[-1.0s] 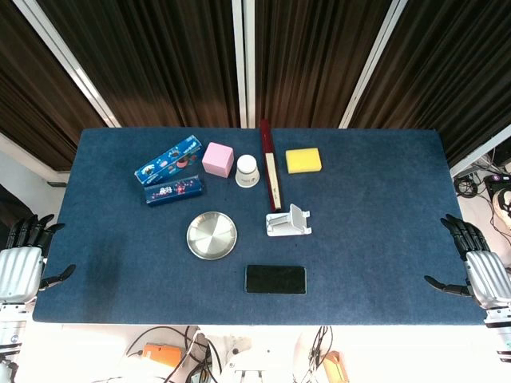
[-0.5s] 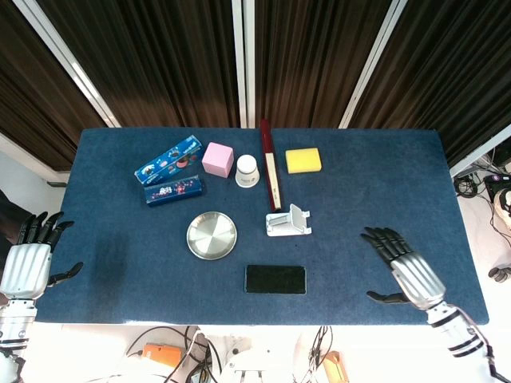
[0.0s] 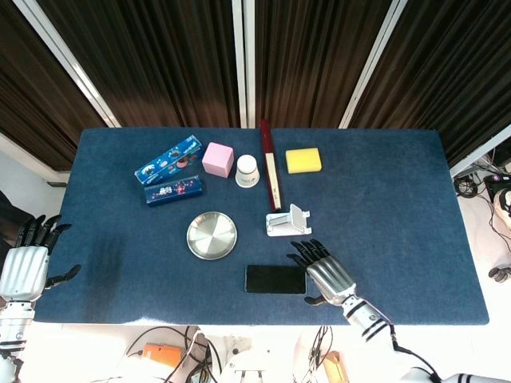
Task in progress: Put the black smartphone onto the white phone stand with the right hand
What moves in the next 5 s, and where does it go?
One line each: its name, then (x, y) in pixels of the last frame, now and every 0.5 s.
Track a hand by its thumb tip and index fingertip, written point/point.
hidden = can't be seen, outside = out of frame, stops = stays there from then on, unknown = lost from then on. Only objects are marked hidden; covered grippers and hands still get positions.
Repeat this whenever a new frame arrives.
black smartphone: (275, 279) (275, 279) (275, 279) (274, 278) (270, 278) (266, 279) (278, 263) (297, 222) (291, 210) stops
right robot hand: (305, 299)/(287, 255) (281, 301)/(263, 259) (270, 298)/(257, 259) (267, 296)/(256, 259) (263, 296)/(251, 261) (261, 297)/(246, 263) (276, 282)/(259, 246) (294, 242)/(285, 203) (286, 227)/(280, 189) (285, 224)/(281, 185) (288, 224)/(284, 186)

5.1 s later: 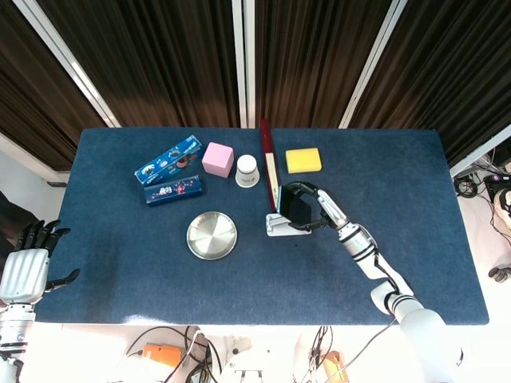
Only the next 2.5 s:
right robot hand: (288, 224)/(284, 187) (287, 226)/(283, 188) (287, 228)/(282, 190) (295, 228)/(289, 185) (331, 227)/(333, 175) (386, 243)/(400, 187)

